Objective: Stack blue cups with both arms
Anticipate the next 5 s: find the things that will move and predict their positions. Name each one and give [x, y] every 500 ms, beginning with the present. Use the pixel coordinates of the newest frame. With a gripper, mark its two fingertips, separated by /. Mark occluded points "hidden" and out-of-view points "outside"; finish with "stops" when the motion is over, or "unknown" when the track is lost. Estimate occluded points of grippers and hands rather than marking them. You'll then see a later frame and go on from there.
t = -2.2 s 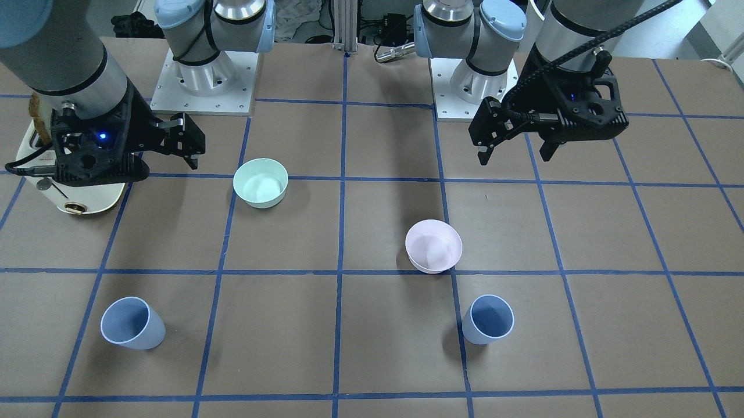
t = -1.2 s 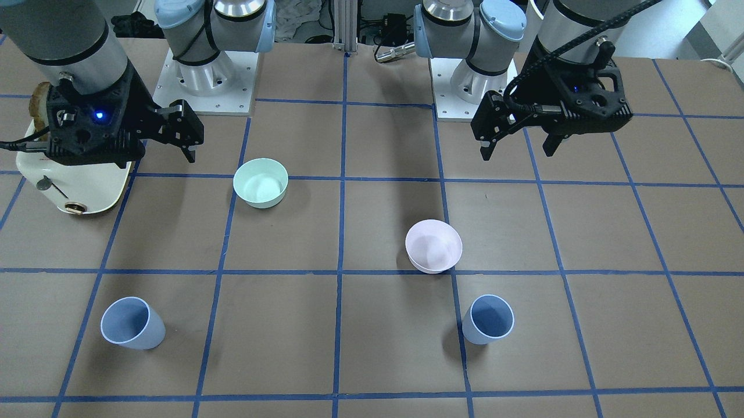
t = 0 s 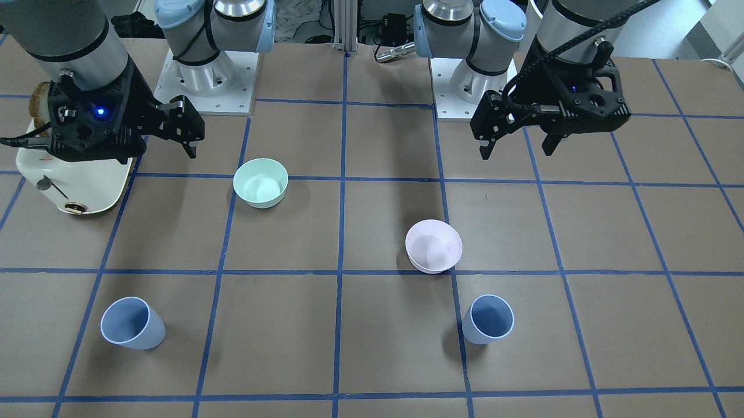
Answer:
blue cup: [133, 323] [133, 323] [133, 323] [133, 323] [133, 323] [133, 323] [133, 323] [132, 322] [131, 311] [129, 301] [163, 274]
blue cup: [488, 319] [488, 319] [488, 319] [488, 319] [486, 319] [484, 318] [482, 318] hidden hidden [341, 251] [341, 251]
robot's left gripper: [543, 152]/[486, 156] [543, 152]/[486, 156] [542, 164]/[485, 168] [525, 266]/[472, 269] [498, 313]/[451, 315] [481, 316]/[452, 317] [461, 317]/[459, 317] [377, 290]/[375, 291] [324, 255]/[321, 256] [338, 251]/[316, 254] [415, 208]/[360, 213]
robot's right gripper: [192, 155]/[130, 160] [193, 158]/[131, 163] [186, 162]/[125, 167] [180, 183]/[119, 188] [116, 239]/[50, 250] [103, 303]/[40, 318] [116, 326]/[59, 340] [127, 325]/[76, 338] [118, 315]/[108, 318] [108, 305]/[105, 306] [132, 274]/[129, 275]

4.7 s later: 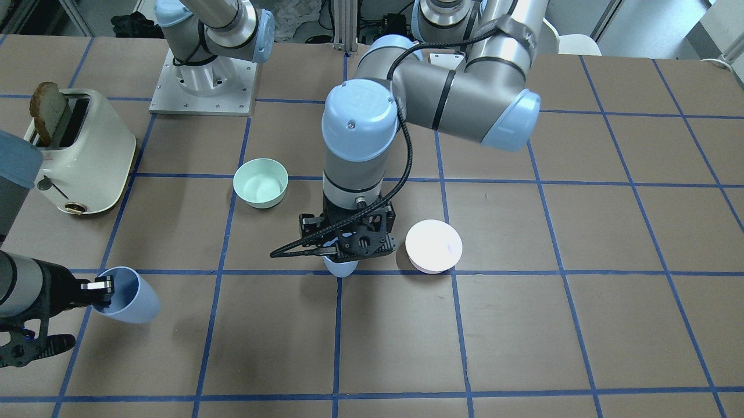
blue cup: [128, 296] [190, 258] [252, 221] [293, 208] [313, 221] [333, 233] [335, 233] [338, 232] [341, 232] [341, 235] [341, 238]
robot's left gripper: [364, 243]/[324, 250] [447, 173]/[389, 177] [512, 135]/[458, 138] [541, 156]/[486, 159] stops
robot's right gripper: [109, 299]/[106, 300] [151, 248]/[148, 248] [235, 208]/[232, 208] [283, 203]/[279, 204] [310, 227]/[307, 228] [312, 229]/[309, 229] [313, 226]/[310, 226] [316, 227]/[313, 227] [321, 227]/[318, 227] [322, 230]/[318, 230] [334, 230]/[296, 230]

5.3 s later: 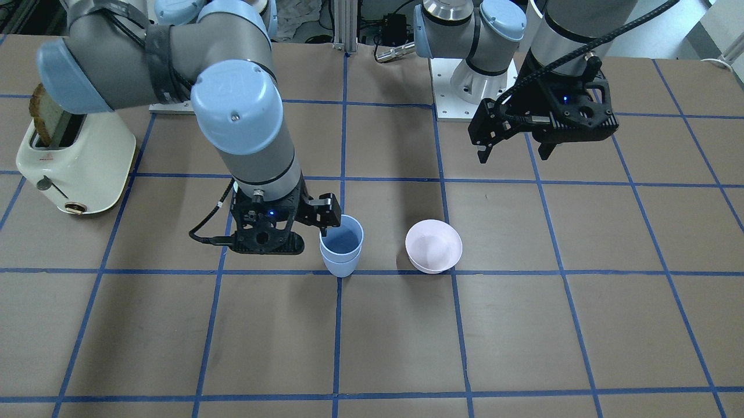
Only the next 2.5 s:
robot's right gripper: [320, 230]/[268, 229] [253, 202]/[196, 197] [221, 173]/[163, 169] [215, 155]/[156, 152] stops

